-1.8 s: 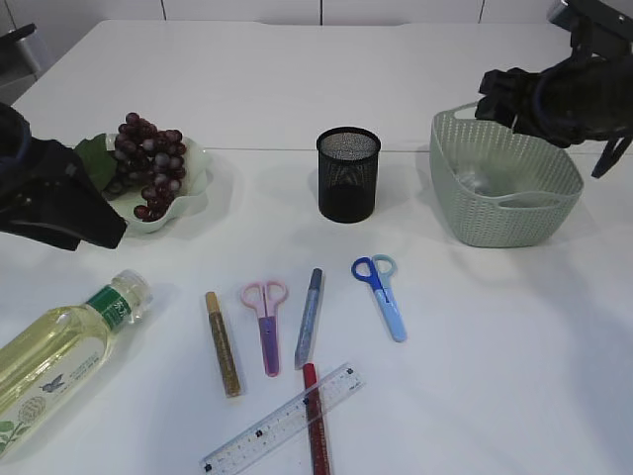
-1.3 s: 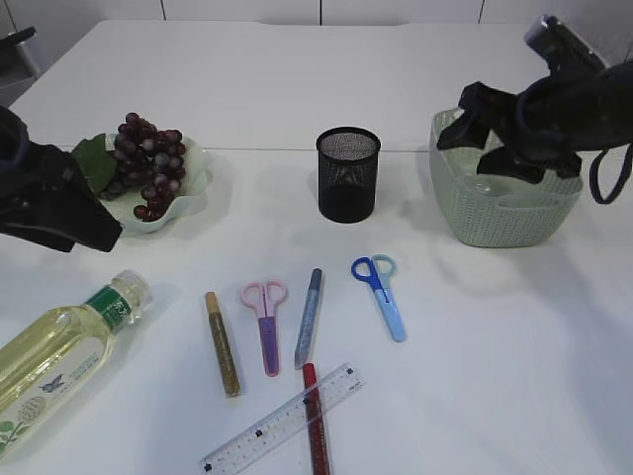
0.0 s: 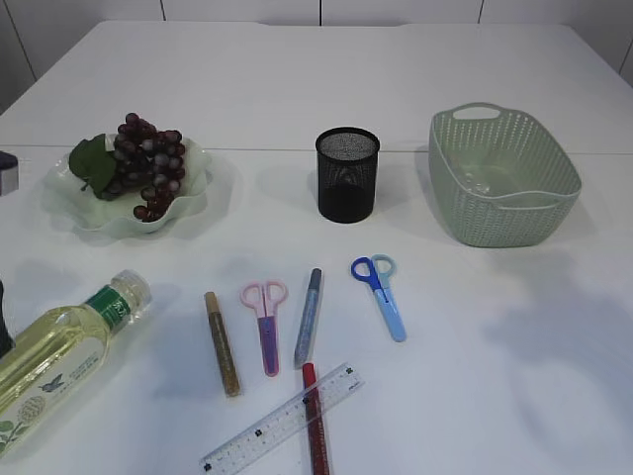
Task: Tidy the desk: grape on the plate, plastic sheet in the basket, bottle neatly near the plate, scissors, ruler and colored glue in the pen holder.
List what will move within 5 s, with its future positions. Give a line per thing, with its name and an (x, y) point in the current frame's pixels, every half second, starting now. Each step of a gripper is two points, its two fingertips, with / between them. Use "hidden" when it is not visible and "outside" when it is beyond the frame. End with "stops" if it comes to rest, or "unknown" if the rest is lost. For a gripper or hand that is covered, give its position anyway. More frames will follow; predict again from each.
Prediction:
yellow tea bottle: (55, 363) (55, 363) (55, 363) (55, 363) (56, 363) (57, 364) (58, 364) (67, 350) (56, 299) (24, 241) (19, 194)
robot's left gripper: outside/(3, 361) outside/(17, 360) outside/(43, 387) (12, 364)/(56, 400) (24, 365)/(68, 400) (30, 376)/(66, 404) (36, 379)/(66, 401) (57, 380)/(91, 395) (44, 310)/(82, 325) (13, 248)/(58, 256) (14, 183)/(59, 188)

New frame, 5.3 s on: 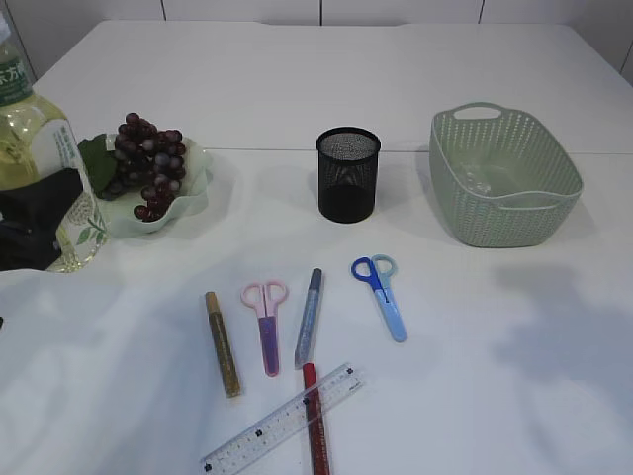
yellow tea bottle: (42, 164) (70, 201) (91, 209) (111, 217) (123, 221) (122, 226) (116, 241) stops
robot's left gripper: (38, 179)/(82, 186) (76, 225)/(116, 231) (113, 250)/(149, 255) (126, 246)/(160, 251) (125, 242)/(165, 249) (122, 242)/(170, 251) (119, 235)/(168, 243) (89, 156)/(144, 166) (22, 73)/(84, 78) outside/(40, 104) outside/(48, 210)

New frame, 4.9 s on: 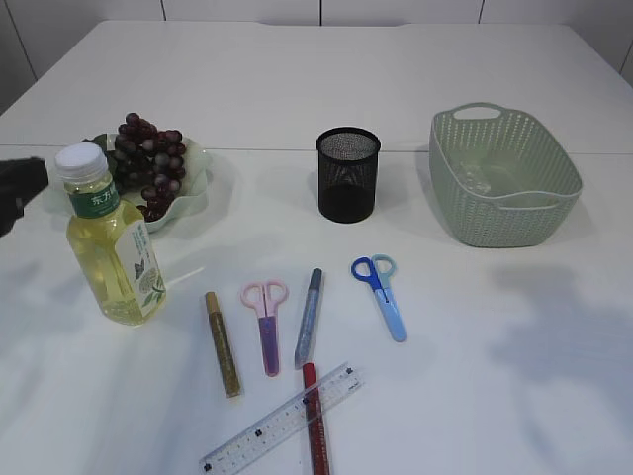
robot's left gripper: outside/(47, 179) outside/(20, 304) outside outside outside outside/(8, 402) outside outside outside outside outside
robot's right gripper: outside outside outside (617, 231)/outside (481, 218)/(537, 213) (420, 221)/(465, 211) (394, 249)/(434, 237) (367, 274)/(405, 261) (359, 288)/(395, 277) (357, 285)/(393, 274) (357, 292)/(392, 281)

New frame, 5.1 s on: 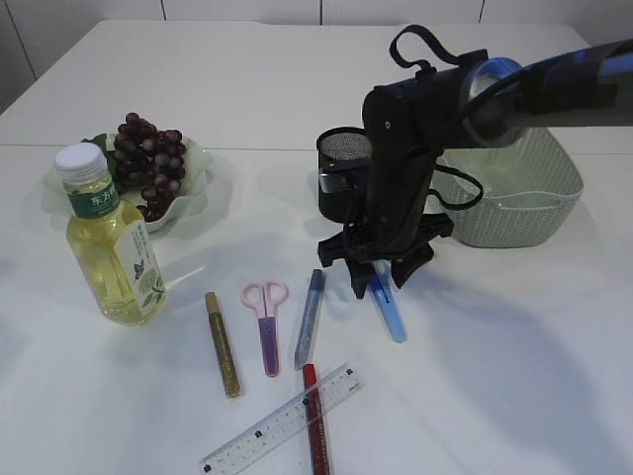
blue scissors: (382, 292) (382, 292) (379, 294) (376, 284) (371, 254) (363, 181) (353, 87) (349, 84) (346, 162) stops
robot's right gripper: (357, 293)/(392, 282) (358, 302)/(392, 292) (366, 299)/(383, 294) (369, 299)/(384, 294) (360, 268)/(375, 266) (346, 159)/(358, 164) (341, 84)/(352, 85) (337, 84)/(348, 82) (323, 112)/(340, 106) (328, 76)/(351, 74) (336, 94)/(371, 100)

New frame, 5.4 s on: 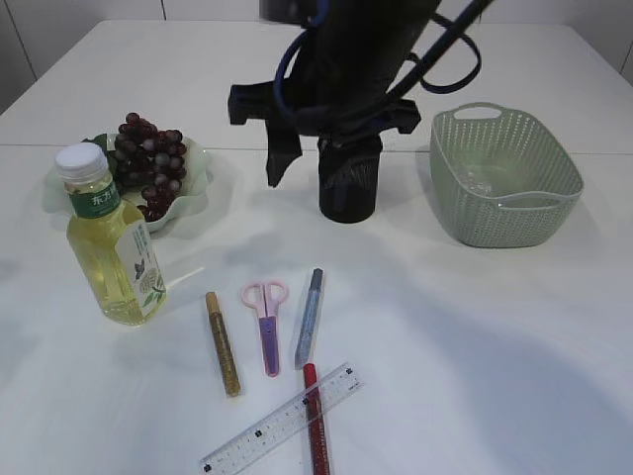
robot's right gripper: (269, 183)/(316, 182) (237, 221)/(282, 217) (233, 275)/(277, 267) (235, 314)/(276, 304) (240, 323)/(281, 313) (240, 316)/(281, 306) (239, 310)/(279, 300) (242, 311)/(281, 300) (242, 314)/(282, 304) (243, 313)/(282, 303) (248, 321)/(286, 309)

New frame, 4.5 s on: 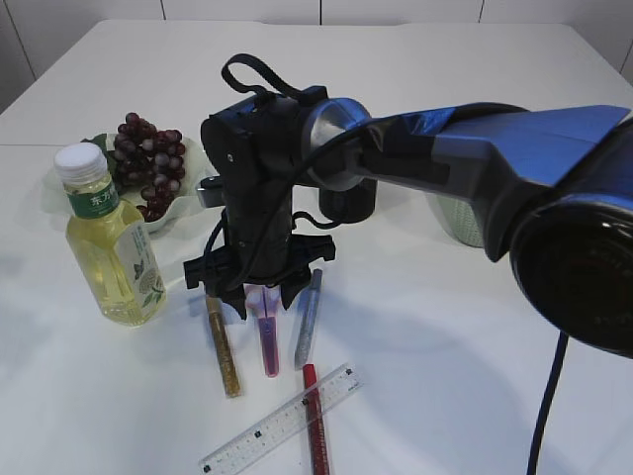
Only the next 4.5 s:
pink scissors: (266, 321) (266, 321) (266, 321) (266, 321) (269, 321) (270, 322) (261, 304) (252, 271) (266, 223) (315, 142)
robot's right gripper: (243, 313)/(282, 303) (248, 321)/(286, 310) (248, 321)/(286, 310) (248, 323)/(286, 311) (258, 321)/(277, 315) (260, 323)/(279, 317) (257, 318)/(277, 312) (233, 266)/(253, 262) (247, 219)/(266, 220) (303, 124)/(320, 128)

